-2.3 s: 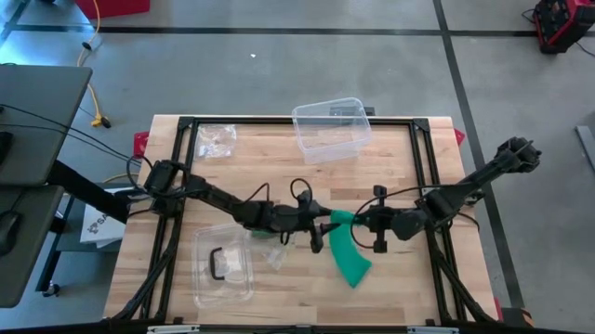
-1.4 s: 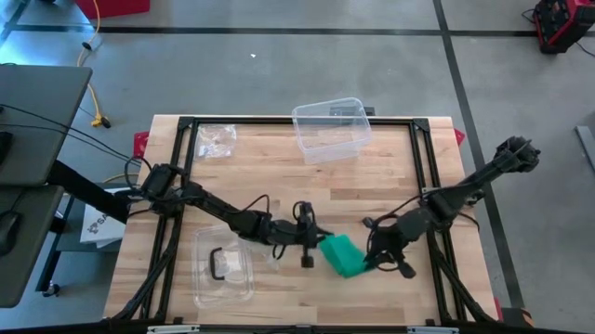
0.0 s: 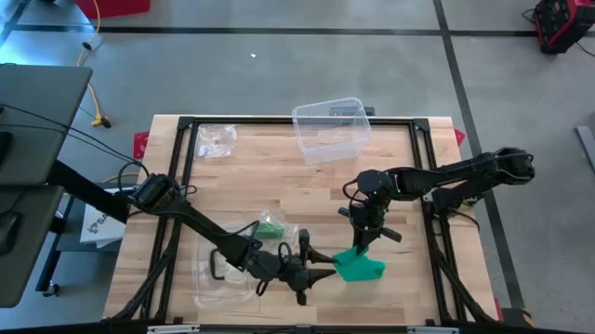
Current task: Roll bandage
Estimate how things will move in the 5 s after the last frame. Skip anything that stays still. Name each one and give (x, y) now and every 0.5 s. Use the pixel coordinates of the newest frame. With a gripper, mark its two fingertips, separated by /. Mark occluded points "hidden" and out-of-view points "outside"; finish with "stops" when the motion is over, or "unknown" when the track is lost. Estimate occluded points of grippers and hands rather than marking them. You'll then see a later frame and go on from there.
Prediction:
green elastic bandage: (358, 266) (355, 263) (353, 264) (353, 264) (344, 258) (332, 251) (323, 245) (324, 246) (324, 246) (326, 221) (346, 232)
robot's left gripper: (336, 264)/(336, 273) (342, 259)/(342, 268) (338, 259)/(339, 267) (344, 246)/(345, 253) (342, 241)/(342, 242) (309, 232)/(309, 232) (295, 233)/(295, 233) (300, 238)/(300, 238) (300, 241)/(300, 241) (306, 247)/(306, 247) (310, 233)/(310, 233)
robot's right gripper: (355, 254)/(354, 253) (351, 248)/(350, 248) (351, 248)/(350, 248) (351, 248)/(350, 247) (346, 243)/(343, 241) (364, 222)/(358, 212) (355, 238)/(353, 228) (334, 242)/(333, 231) (321, 228)/(321, 221) (344, 199)/(344, 198) (360, 227)/(360, 227)

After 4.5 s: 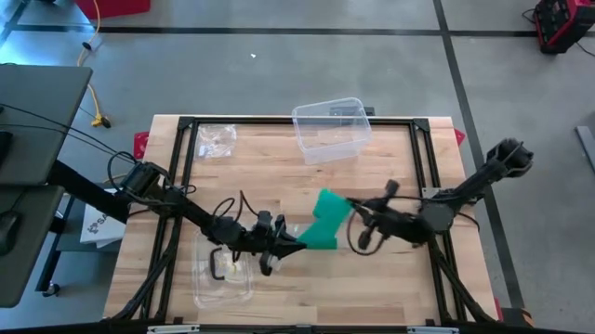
green elastic bandage: (326, 221) (346, 232) (340, 239) (333, 245) (332, 249) (351, 261) (370, 275) (374, 241) (369, 210) (367, 269) (368, 283)
clear bag with green item: (273, 239) (273, 239) (273, 238) (273, 236) (273, 234) (274, 229) (276, 226) (299, 229) (306, 232) stops
robot's left gripper: (306, 247)/(306, 247) (310, 233)/(310, 233) (315, 233)/(315, 235) (314, 229)/(317, 238) (312, 229)/(316, 239) (312, 229)/(314, 244) (316, 223)/(319, 238) (329, 217)/(334, 234) (302, 207)/(310, 223) (307, 224)/(313, 240) (354, 260)/(353, 277)
robot's right gripper: (344, 199)/(344, 198) (360, 227)/(360, 227) (352, 242)/(352, 242) (344, 261)/(343, 255) (340, 258)/(341, 250) (372, 279)/(372, 279) (383, 290)/(383, 290) (377, 243)/(377, 243) (376, 194)/(376, 194) (370, 286)/(370, 286) (379, 321)/(379, 321)

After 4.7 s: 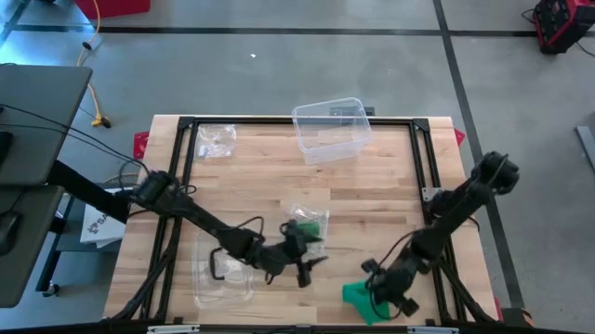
green elastic bandage: (366, 301) (370, 271) (373, 241) (365, 259) (363, 275) (363, 278) (363, 278) (364, 280) (363, 280) (360, 277) (357, 274)
robot's left gripper: (321, 238)/(326, 254) (358, 266)/(357, 283) (333, 216)/(337, 231) (324, 216)/(329, 231) (324, 219)/(328, 235) (336, 252)/(338, 269) (352, 259)/(353, 274) (346, 270)/(346, 284) (342, 272)/(341, 286) (347, 273)/(346, 289) (341, 284)/(340, 297)
robot's right gripper: (374, 304)/(374, 304) (381, 317)/(381, 317) (377, 238)/(377, 238) (374, 261)/(374, 261) (398, 327)/(388, 313) (369, 258)/(366, 245) (356, 244)/(355, 235) (353, 247)/(352, 240) (352, 253)/(351, 245) (350, 254)/(348, 246) (344, 243)/(344, 236)

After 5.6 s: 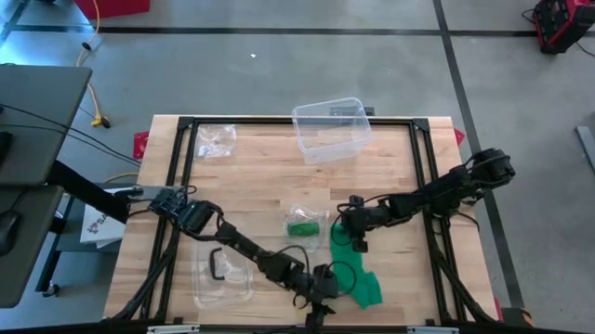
green elastic bandage: (353, 267) (352, 264) (350, 266) (345, 277) (345, 274) (345, 269) (343, 269) (340, 271) (337, 271) (334, 261) (337, 236)
robot's left gripper: (336, 299)/(334, 313) (353, 283)/(351, 295) (345, 284)/(345, 286) (343, 325)/(343, 325) (343, 319)/(343, 319) (345, 310)/(345, 310) (343, 317)/(343, 317) (336, 327)/(336, 327) (337, 318)/(336, 325) (314, 315)/(311, 328) (327, 275)/(328, 291)
robot's right gripper: (342, 230)/(342, 226) (340, 227)/(340, 223) (339, 228)/(339, 223) (338, 221)/(337, 216) (336, 222)/(336, 218) (334, 218)/(334, 207) (333, 204)/(334, 194) (333, 209)/(334, 198) (332, 209)/(333, 199) (333, 211)/(334, 200) (340, 219)/(339, 208)

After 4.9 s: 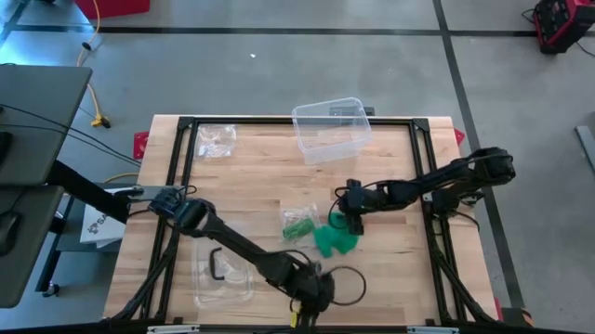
green elastic bandage: (337, 236) (341, 237) (346, 239) (351, 240) (351, 242) (351, 244) (349, 246) (346, 246) (342, 238) stops
robot's left gripper: (319, 298)/(318, 313) (333, 239)/(339, 252) (341, 224)/(347, 236) (340, 226)/(346, 238) (348, 227)/(352, 242) (343, 232)/(348, 247) (338, 235)/(342, 250) (336, 239)/(340, 254) (348, 233)/(351, 244) (349, 224)/(352, 233) (354, 219)/(356, 228)
robot's right gripper: (339, 218)/(339, 206) (353, 228)/(352, 217) (354, 228)/(354, 218) (358, 223)/(358, 220) (362, 220)/(362, 220) (358, 225)/(357, 213) (356, 228)/(356, 223) (358, 227)/(358, 224) stops

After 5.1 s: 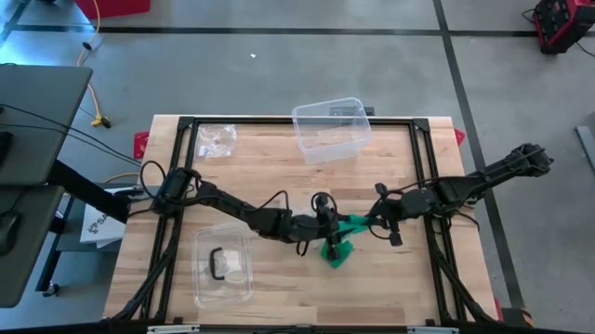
green elastic bandage: (341, 238) (340, 237) (337, 234) (334, 231) (331, 232) (333, 245) (343, 257) (337, 233) (326, 215) (328, 218) (330, 223)
robot's left gripper: (353, 218)/(356, 227) (352, 214)/(354, 222) (349, 213)/(349, 213) (325, 207)/(325, 208) (319, 211)/(319, 211) (317, 205)/(317, 206) (312, 202)/(312, 202) (315, 204)/(315, 205) stops
robot's right gripper: (360, 224)/(360, 222) (357, 223)/(356, 221) (355, 216)/(355, 206) (364, 240)/(362, 228) (330, 244)/(331, 234) (344, 281)/(344, 280) outside (368, 284)/(367, 282) (358, 269)/(354, 257) (351, 236)/(349, 224) (341, 238)/(341, 237)

